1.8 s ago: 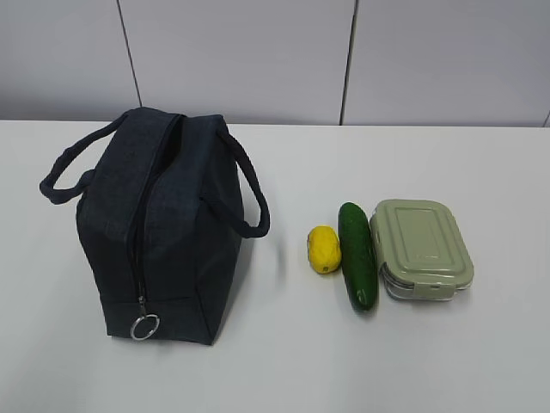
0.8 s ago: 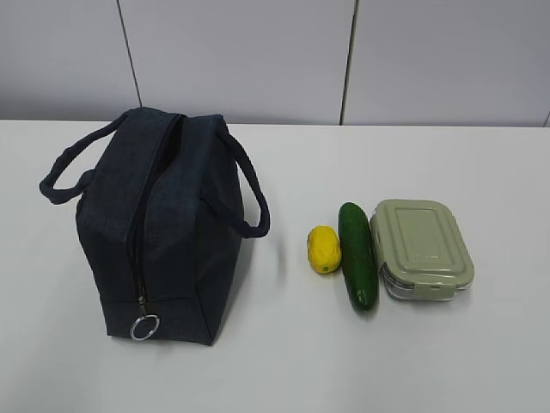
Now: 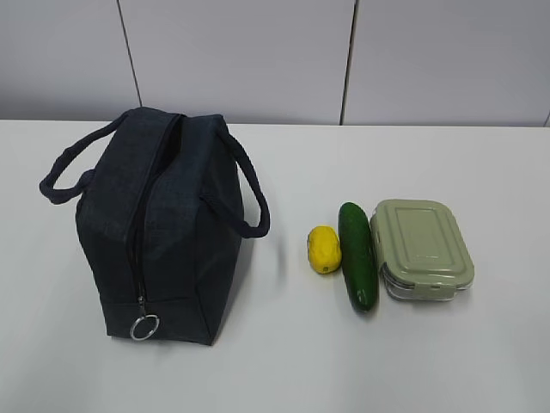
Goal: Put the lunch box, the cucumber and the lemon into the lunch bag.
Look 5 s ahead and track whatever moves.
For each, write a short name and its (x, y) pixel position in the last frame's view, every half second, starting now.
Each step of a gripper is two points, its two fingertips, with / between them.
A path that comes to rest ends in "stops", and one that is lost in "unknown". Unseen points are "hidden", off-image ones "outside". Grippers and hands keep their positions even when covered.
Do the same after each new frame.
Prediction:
green-lidded lunch box: (421, 249) (421, 249) (421, 249) (421, 249) (421, 249) (421, 249) (421, 249) (421, 249) (420, 249) (413, 250) (407, 251)
green cucumber: (357, 256) (357, 256) (357, 256) (357, 256) (357, 256) (357, 256) (357, 256) (357, 256) (356, 257) (349, 258) (342, 260)
yellow lemon: (324, 250) (324, 250) (324, 250) (324, 250) (324, 250) (324, 250) (324, 250) (324, 250) (322, 250) (314, 252) (306, 254)
robot's right gripper: outside (480, 257)/(505, 260) (469, 220)/(492, 231) (496, 202)/(511, 218) (478, 235)/(493, 251) (471, 221)/(488, 240) (460, 233)/(477, 256) (455, 235)/(472, 259) (437, 237)/(454, 258) (429, 236)/(444, 258) (423, 240)/(436, 259)

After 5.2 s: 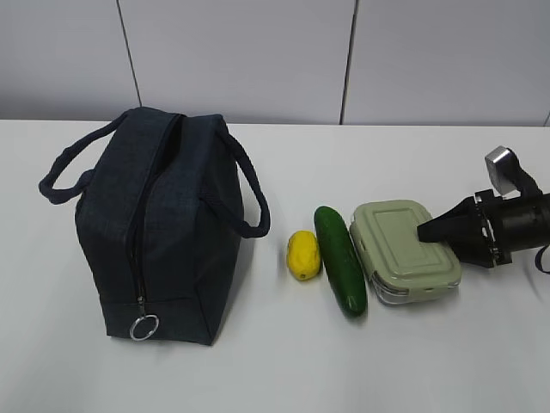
dark navy lunch bag: (157, 225) (157, 225) (157, 225) (157, 225) (157, 225) (157, 225) (155, 225) (153, 225) (151, 224) (148, 224) (132, 220)
green-lidded lunch box: (405, 251) (405, 251) (405, 251) (405, 251) (405, 251) (405, 251) (405, 251) (406, 246) (407, 237) (395, 221) (357, 166)
robot's left gripper: outside outside outside outside outside/(10, 200) (80, 185)/(100, 183) (83, 196)/(108, 197) (91, 198)/(94, 198) (85, 200)/(87, 200) (79, 203)/(81, 204) (68, 207)/(71, 207)
robot's right gripper: (424, 242)/(433, 257) (424, 241)/(432, 254) (424, 239)/(432, 252) (424, 239)/(432, 252) (424, 239)/(432, 252) (424, 239)/(432, 252) (424, 239)/(432, 252) (424, 239)/(432, 252) (423, 230)/(431, 245) (411, 208)/(421, 222) (374, 149)/(385, 163)

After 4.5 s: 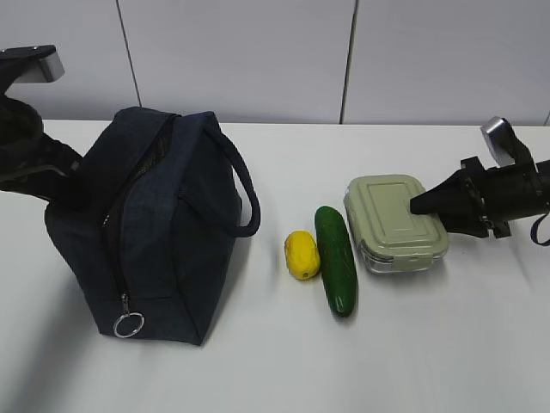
dark navy lunch bag: (149, 225) (133, 220) (123, 214) (123, 206) (125, 200) (130, 197) (135, 195) (137, 189) (142, 186) (158, 199) (159, 212)
green-lidded lunch box: (396, 223) (358, 169) (320, 132) (280, 123) (255, 122) (250, 136) (244, 149) (244, 157) (238, 165) (223, 171) (195, 180)
robot's left gripper: (79, 203)/(82, 203) (69, 207)/(71, 208) (46, 143)/(49, 144) (92, 163)/(95, 164) (96, 162)/(99, 163) (105, 152)/(108, 153) (122, 151)/(124, 151) (133, 125)/(135, 125) (142, 126)/(145, 126) (145, 135)/(148, 135) (148, 141)/(150, 141)
robot's right gripper: (413, 209)/(423, 223) (376, 151)/(386, 165) (341, 108)/(352, 124) (304, 109)/(315, 126) (265, 99)/(277, 117) (261, 94)/(272, 113) (260, 121)/(272, 137) (265, 136)/(277, 150) (263, 140)/(276, 153) (238, 160)/(251, 174) (211, 154)/(224, 167)

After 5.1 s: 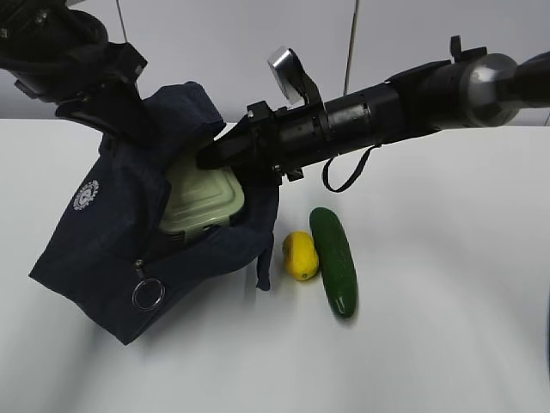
dark navy lunch bag: (156, 213) (135, 215) (131, 225) stops
green-lidded lunch box: (187, 183) (153, 204) (143, 218) (144, 225) (145, 230) (146, 234) (145, 236) (138, 241) (136, 243) stops
robot's left gripper: (149, 142)/(151, 142) (150, 142)/(153, 142) (155, 152)/(158, 152) (167, 161)/(169, 161) (172, 166)/(175, 166) (175, 174)/(178, 174) (175, 174)/(178, 174) (175, 175)/(177, 175) (175, 175)/(177, 175) (173, 180)/(176, 180) (169, 179)/(171, 179)
robot's right gripper: (200, 160)/(213, 173) (161, 181)/(177, 192) (150, 196)/(167, 206) (153, 219)/(170, 228) (155, 221)/(171, 230) (156, 225)/(172, 233) (156, 227)/(173, 236) (156, 226)/(175, 236) (251, 166)/(264, 180) (323, 176)/(344, 183) (333, 207)/(359, 208)

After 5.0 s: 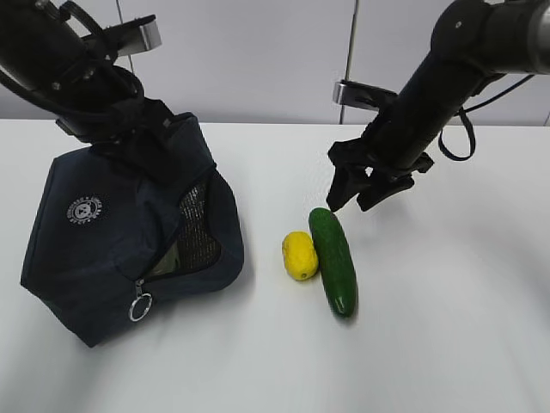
green cucumber: (334, 262) (334, 262) (334, 262) (334, 252) (320, 217) (279, 197) (244, 207) (211, 215) (194, 211) (187, 209) (192, 215)
robot's left gripper: (169, 179)/(171, 179) (168, 181)/(170, 181) (166, 182)/(169, 182) (163, 185)/(166, 185) (163, 186)/(165, 186) (158, 177)/(160, 177) (156, 173)/(158, 174) (156, 172)/(158, 173) (158, 171)/(160, 172) stops
robot's right gripper: (333, 207)/(359, 208) (315, 219)/(342, 218) (314, 225)/(341, 225) (315, 240)/(336, 241) (309, 191)/(327, 190) (258, 168)/(274, 174) (220, 179)/(236, 186) (184, 179)/(197, 188) (170, 165)/(181, 176) (165, 162)/(180, 174) (162, 161)/(181, 178)

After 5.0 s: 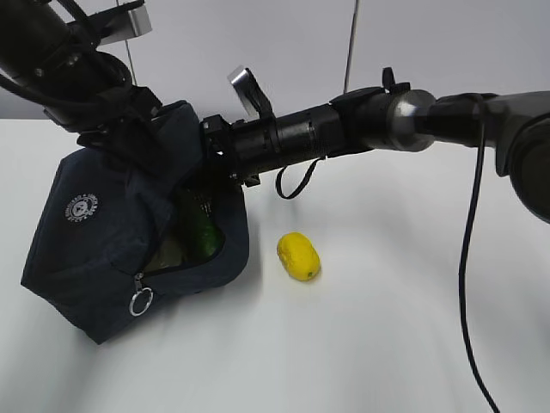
green cucumber: (192, 215) (198, 223) (198, 224) (198, 226) stops
yellow lemon: (298, 256) (298, 256) (298, 256) (298, 256) (298, 256) (298, 256) (298, 256) (300, 256) (295, 258) (276, 220) (223, 209)
robot's right gripper: (165, 160)/(184, 177) (244, 159)/(261, 173) (301, 162)/(325, 164) (290, 200)/(316, 191) (316, 252)/(342, 241) (290, 244)/(317, 233) (287, 236)/(314, 224) (281, 250)/(308, 240) (283, 261)/(303, 253) (274, 220)/(291, 216) (213, 202)/(227, 205)

